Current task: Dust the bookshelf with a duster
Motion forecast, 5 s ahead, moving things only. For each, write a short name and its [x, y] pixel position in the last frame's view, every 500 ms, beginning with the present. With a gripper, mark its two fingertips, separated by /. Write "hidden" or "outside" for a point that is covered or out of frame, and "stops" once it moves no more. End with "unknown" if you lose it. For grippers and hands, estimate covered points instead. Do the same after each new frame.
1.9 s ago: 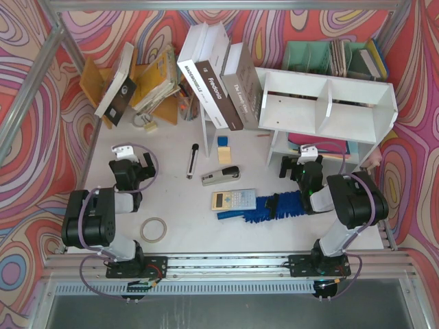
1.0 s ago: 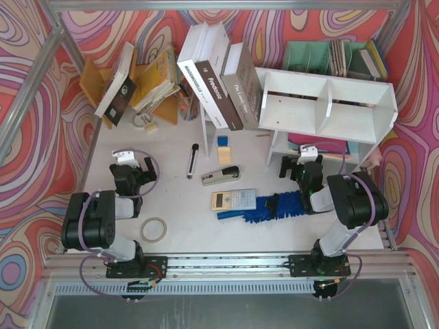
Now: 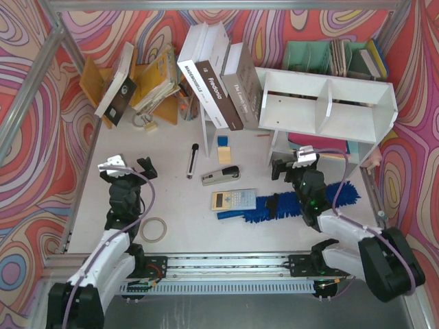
robot's left gripper: [125, 164]/[148, 157] [127, 176]/[145, 163] [132, 178]/[147, 162] [141, 182]/[158, 168] [143, 183]/[160, 170] stops
robot's right gripper: [274, 160]/[297, 156] [270, 166]/[292, 160] [267, 169]/[287, 170] [256, 184]/[278, 187] [263, 196]/[283, 202] [264, 201]/[280, 206] [264, 203]/[277, 207] [264, 204]/[277, 208] [265, 204]/[276, 207] [267, 203]/[277, 206] [269, 203]/[276, 205]

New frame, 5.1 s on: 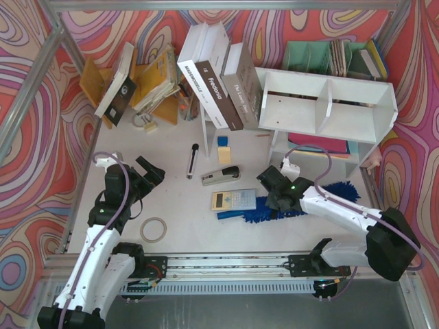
black clip: [274, 206] [274, 203] [273, 194] [266, 180] [261, 178] [258, 182] [257, 184] hidden hidden hidden hidden
robot's left gripper: [146, 185]/[163, 171] [146, 185]/[163, 171] [147, 184]/[164, 171] [147, 184]/[163, 171] [148, 186]/[164, 172] [149, 188]/[165, 173] [157, 190]/[174, 177] [189, 194]/[208, 187] [201, 195]/[219, 189] [210, 195]/[226, 190] [214, 194]/[231, 189]
robot's right gripper: [270, 203]/[276, 205] [275, 202]/[276, 203] [275, 192]/[276, 192] [266, 175]/[267, 175] [262, 173]/[263, 173] [259, 177]/[260, 177] [250, 178]/[265, 178] [246, 190]/[259, 190] [248, 193]/[260, 195] [246, 194]/[256, 195] [245, 195]/[254, 196]

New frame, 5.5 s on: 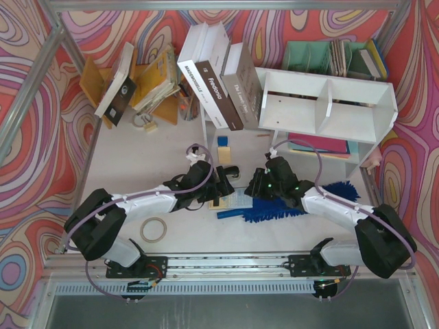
yellow and blue calculator: [230, 198] [230, 198] [230, 198] [229, 198] [223, 196] [214, 193] [205, 191] [205, 193] stops
robot's left gripper: [217, 194]/[233, 190] [216, 194]/[233, 190] [213, 191]/[230, 186] [216, 193]/[233, 188] [216, 192]/[233, 186] [195, 190]/[216, 183] [183, 190]/[204, 183] [181, 192]/[202, 185] [181, 188]/[203, 182] [180, 187]/[202, 183] [185, 187]/[207, 186]
robot's right gripper: [245, 192]/[251, 193] [245, 192]/[255, 194] [244, 195]/[253, 197] [240, 195]/[249, 197] [239, 191]/[243, 192] [233, 186]/[236, 187] [221, 185]/[223, 186] [220, 188]/[226, 189] [231, 182]/[242, 185] [258, 190]/[270, 198] [274, 199]/[286, 213]

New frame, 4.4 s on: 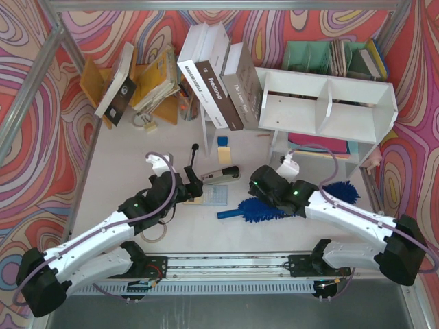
blue duster: [294, 204] [294, 204] [294, 204] [294, 204] [296, 205] [295, 202] [296, 198] [297, 195] [298, 192] stops
robot's left gripper: [179, 187]/[201, 182] [183, 187]/[205, 185] [192, 189]/[213, 189] [198, 188]/[220, 190] [208, 185]/[229, 189] [221, 189]/[241, 199] [229, 198]/[246, 214] [232, 205]/[246, 220] [232, 206]/[244, 220] [237, 209]/[245, 219] [243, 218]/[247, 223]
robot's right gripper: [252, 190]/[265, 196] [273, 199]/[284, 211] [280, 197]/[294, 215] [284, 197]/[296, 215] [291, 204]/[294, 211] [294, 204]/[295, 206] [296, 201]/[296, 202] [298, 193]/[299, 195] [299, 192]/[300, 194] [299, 191]/[299, 192] [300, 188]/[300, 189]

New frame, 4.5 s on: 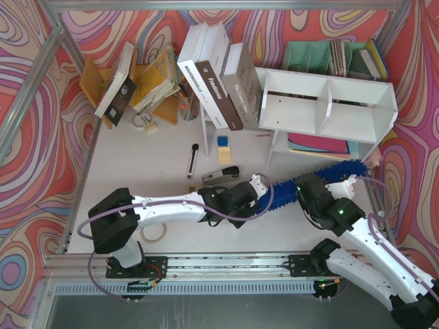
blue duster: [299, 189] [298, 189] [298, 189] [300, 185] [302, 162] [300, 122] [271, 92] [256, 100] [259, 113] [250, 96] [250, 96]
robot's left gripper: [237, 210]/[245, 219] [243, 218]/[247, 223] [242, 219]/[245, 225] [238, 220]/[241, 227] [233, 213]/[238, 219] [241, 190]/[247, 195] [236, 176]/[243, 179] [238, 176]/[246, 177] [240, 183]/[247, 184] [236, 176]/[244, 177] [241, 181]/[249, 182]
robot's right gripper: [299, 191]/[299, 192] [300, 188]/[300, 189] [306, 170]/[313, 187] [315, 140]/[336, 156] [320, 141]/[345, 148] [318, 138]/[346, 143] [317, 139]/[345, 144] stops

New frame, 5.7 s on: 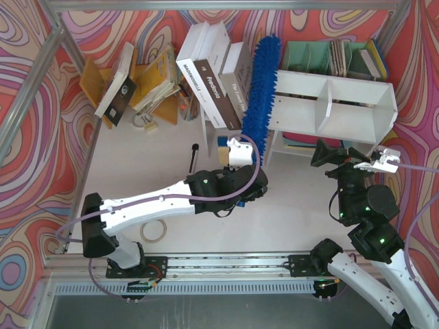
blue duster: [257, 113] [257, 114] [257, 115] [257, 111] [251, 101] [230, 97] [196, 106] [184, 116] [194, 120] [217, 125] [230, 140]
robot's left gripper: [246, 186]/[253, 187] [235, 174]/[243, 175] [242, 187]/[249, 189] [238, 181]/[245, 182] [224, 180]/[231, 183] [215, 180]/[222, 183] [187, 183]/[194, 185] [186, 189]/[192, 190] [191, 187]/[198, 188] [192, 186]/[198, 189] [198, 198]/[203, 202]
robot's right gripper: [321, 139]/[348, 146] [321, 139]/[348, 146] [320, 139]/[348, 146] [320, 139]/[347, 146] [319, 140]/[347, 147] [318, 140]/[346, 147] [315, 139]/[343, 146] [313, 139]/[341, 145] stops

